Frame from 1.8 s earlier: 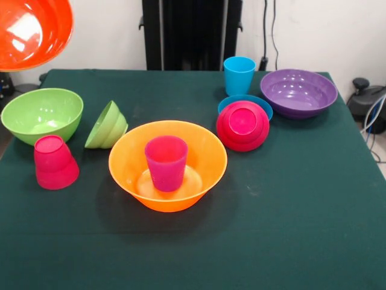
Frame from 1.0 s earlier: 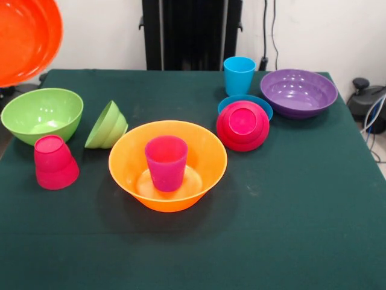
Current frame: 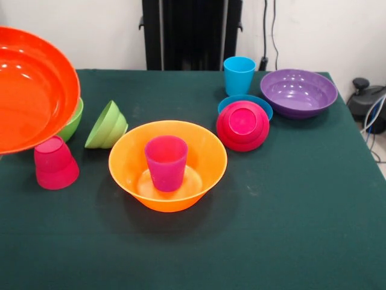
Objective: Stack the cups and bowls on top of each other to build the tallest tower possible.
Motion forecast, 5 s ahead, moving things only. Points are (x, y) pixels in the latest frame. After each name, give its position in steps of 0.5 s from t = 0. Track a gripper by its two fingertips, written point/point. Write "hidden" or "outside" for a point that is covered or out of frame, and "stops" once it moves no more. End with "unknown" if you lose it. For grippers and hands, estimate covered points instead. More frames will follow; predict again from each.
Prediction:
red-orange shallow bowl: (8, 90) (25, 86) (56, 65) (80, 53) (132, 81) (187, 111) (208, 118) (188, 131) (178, 131) (169, 130) (162, 127)
gripper: outside outside outside (24, 45)/(24, 45) (82, 82)/(82, 82) (137, 115)/(137, 115) (156, 121)/(156, 121) (143, 135)/(143, 135) (133, 135)/(133, 135) (127, 133)/(127, 133) (121, 132)/(121, 132)

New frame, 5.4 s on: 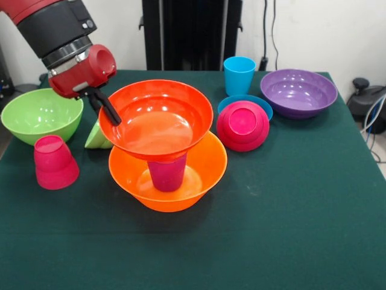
red-orange shallow bowl: (156, 120) (169, 110) (183, 117) (192, 134) stops
gripper: (117, 124)/(117, 124) (131, 115)/(131, 115) (144, 108)/(130, 115) (142, 107)/(124, 115) (136, 105)/(118, 114) (107, 89)/(86, 96) (73, 79)/(51, 84) (54, 110)/(29, 110) (42, 113)/(18, 112) (31, 132)/(10, 130) (49, 166)/(31, 165)

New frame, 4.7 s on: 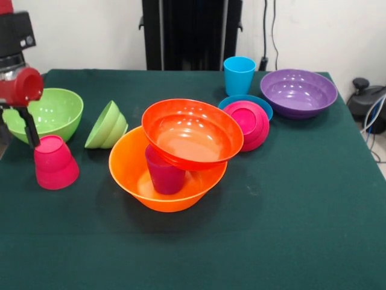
opaque pink ridged cup: (55, 163) (55, 163) (55, 163) (55, 163) (54, 158) (56, 153) stops
gripper: (34, 143)/(14, 142) (56, 171)/(39, 170) (71, 177)/(54, 175) (71, 176)/(55, 175) (59, 162)/(42, 160) (67, 123)/(50, 120) (78, 106)/(60, 105) (79, 104)/(61, 103) (77, 74)/(59, 74) (97, 57)/(79, 57) (120, 78)/(102, 79)

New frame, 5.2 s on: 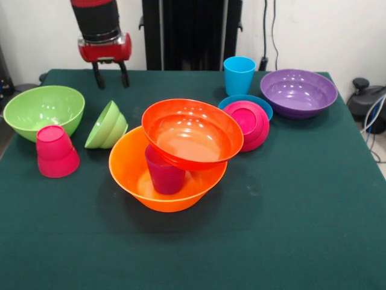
large green bowl: (45, 114) (45, 114) (45, 114) (45, 114) (22, 123) (15, 124) (11, 125) (11, 124) (22, 120) (26, 120) (27, 120)
opaque pink ridged cup: (57, 152) (57, 152) (57, 152) (57, 152) (53, 159) stops
gripper: (127, 87)/(109, 88) (126, 85)/(109, 85) (111, 78)/(94, 77) (100, 84)/(83, 83) (87, 97)/(67, 95) (68, 93)/(46, 89) (60, 94)/(38, 90) (56, 92)/(34, 88) (34, 92)/(10, 85) (10, 102)/outside (8, 105)/outside

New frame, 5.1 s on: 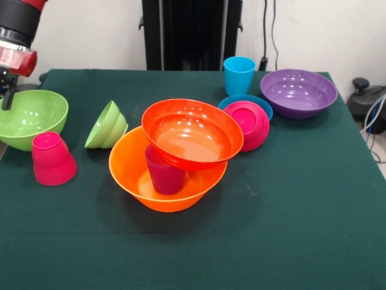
large green bowl: (27, 120) (30, 120) (53, 119) (100, 122) (102, 116) (80, 83) (51, 31) (65, 5) hidden hidden (128, 13)
opaque pink ridged cup: (53, 159) (53, 159) (55, 162) (61, 172) stops
small green ridged bowl: (107, 127) (107, 127) (117, 124) (160, 113) (174, 115) stops
gripper: (7, 107)/outside (22, 111)/(7, 107) (74, 113)/(61, 112) (82, 117)/(82, 117) (83, 116)/(83, 116) (59, 85)/(59, 85) (26, 23)/(26, 23) outside outside outside (85, 12)/(85, 12)

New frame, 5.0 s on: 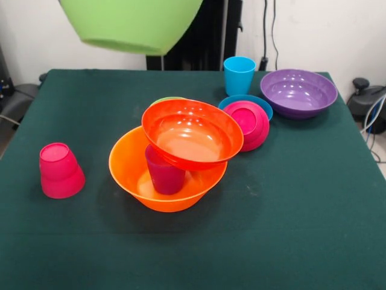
large green bowl: (128, 13) (103, 53) (91, 39) (130, 0) (203, 0) (249, 18) (217, 55) (163, 88) (152, 103) (150, 111) (153, 105)
gripper: (85, 13)/(85, 13) (68, 56)/(68, 56) (59, 42)/(59, 42) outside outside (203, 12)/(203, 12) (180, 50)/(180, 50) (133, 77)/(133, 77) (120, 92)/(120, 92) (120, 100)/(120, 100) (123, 93)/(123, 93)

